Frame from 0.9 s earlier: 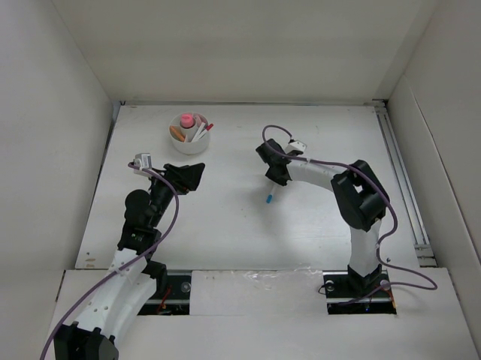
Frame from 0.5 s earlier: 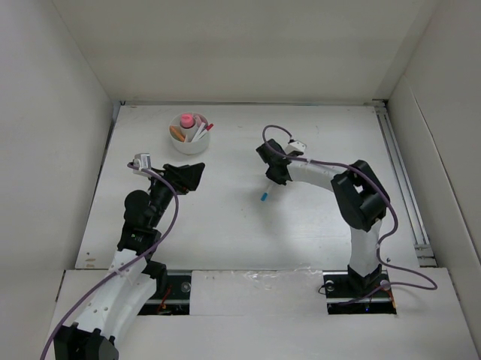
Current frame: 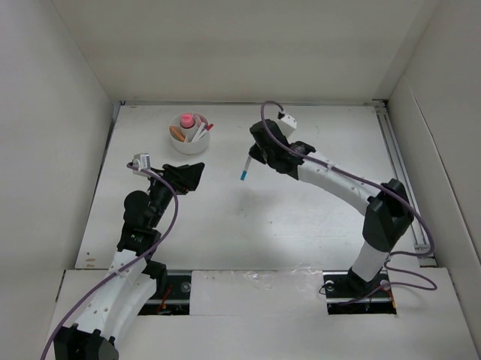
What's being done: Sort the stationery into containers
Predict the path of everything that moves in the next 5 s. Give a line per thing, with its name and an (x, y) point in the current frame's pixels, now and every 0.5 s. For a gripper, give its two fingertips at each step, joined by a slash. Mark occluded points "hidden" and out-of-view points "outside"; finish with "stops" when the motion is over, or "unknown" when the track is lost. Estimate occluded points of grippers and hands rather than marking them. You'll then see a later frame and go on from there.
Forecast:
white marker with blue cap: (247, 167) (212, 143) (203, 140) (199, 139) (198, 138) (198, 135) (198, 133) hidden hidden hidden hidden
right gripper: (249, 154)/(253, 158) (213, 131)/(217, 136) (202, 130)/(207, 134) (198, 131)/(203, 134) (196, 131)/(201, 134) (196, 130)/(201, 133) (195, 129)/(201, 131) (196, 127)/(202, 130) (196, 129)/(203, 131) (206, 143)/(215, 145) (219, 161)/(231, 164)

